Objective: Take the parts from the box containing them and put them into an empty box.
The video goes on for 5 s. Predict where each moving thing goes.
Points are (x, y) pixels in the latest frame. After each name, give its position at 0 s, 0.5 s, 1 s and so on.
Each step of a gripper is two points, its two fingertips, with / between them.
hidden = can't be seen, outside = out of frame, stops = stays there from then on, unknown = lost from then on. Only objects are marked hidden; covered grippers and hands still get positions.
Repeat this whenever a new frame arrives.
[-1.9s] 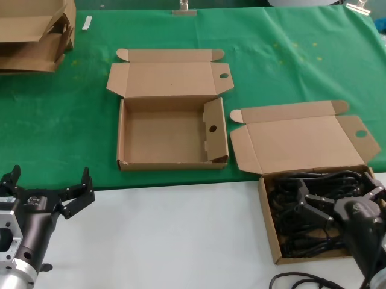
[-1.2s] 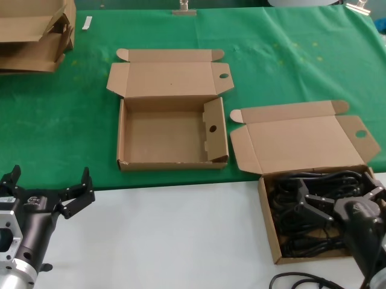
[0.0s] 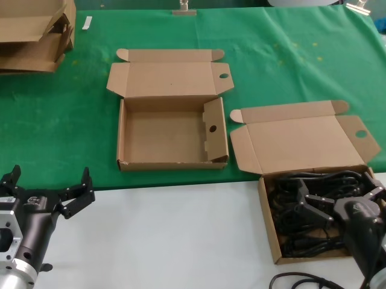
right gripper: (301, 179)/(366, 173) (301, 179)/(366, 173) (301, 179)/(366, 173) (301, 179)/(366, 173) (301, 179)/(366, 173) (301, 179)/(366, 173) (301, 179)/(367, 171) (302, 179)/(368, 169) (315, 207)/(368, 164) (330, 245)/(347, 180) (326, 225)/(329, 165)

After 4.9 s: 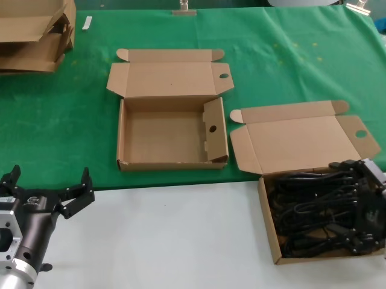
black bundled power cord: (321, 205) (321, 205) (321, 205) (318, 203) (316, 203) (314, 200) (313, 181) (271, 146) (201, 127) (171, 119) (167, 116)
black bundled power cord: (321, 222) (321, 222) (321, 222) (320, 220) (320, 219) (319, 215) (316, 194) (277, 159) (209, 140) (180, 130) (176, 126)
right gripper: (326, 226)/(330, 164) (323, 224)/(324, 168) (319, 222)/(318, 172) (316, 216)/(316, 186) (314, 210)/(314, 196) (313, 205)/(314, 196) (315, 185)/(317, 176) (275, 152)/(278, 143) (208, 132)/(212, 123) (179, 123)/(183, 115) (174, 119)/(178, 109)

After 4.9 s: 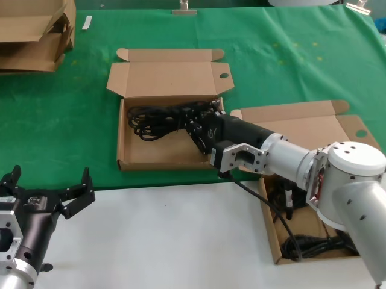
black bundled power cord: (168, 115) (164, 119) (159, 124) stops
black bundled power cord: (177, 124) (176, 132) (175, 140) stops
right gripper: (174, 119)/(178, 110) (175, 122)/(179, 106) (175, 124)/(180, 102) (207, 130)/(222, 90) (234, 139)/(262, 86) (242, 150)/(283, 99) (254, 158)/(305, 116) (268, 166)/(326, 136) (281, 172)/(342, 150) (294, 177)/(358, 165) (298, 179)/(362, 169)

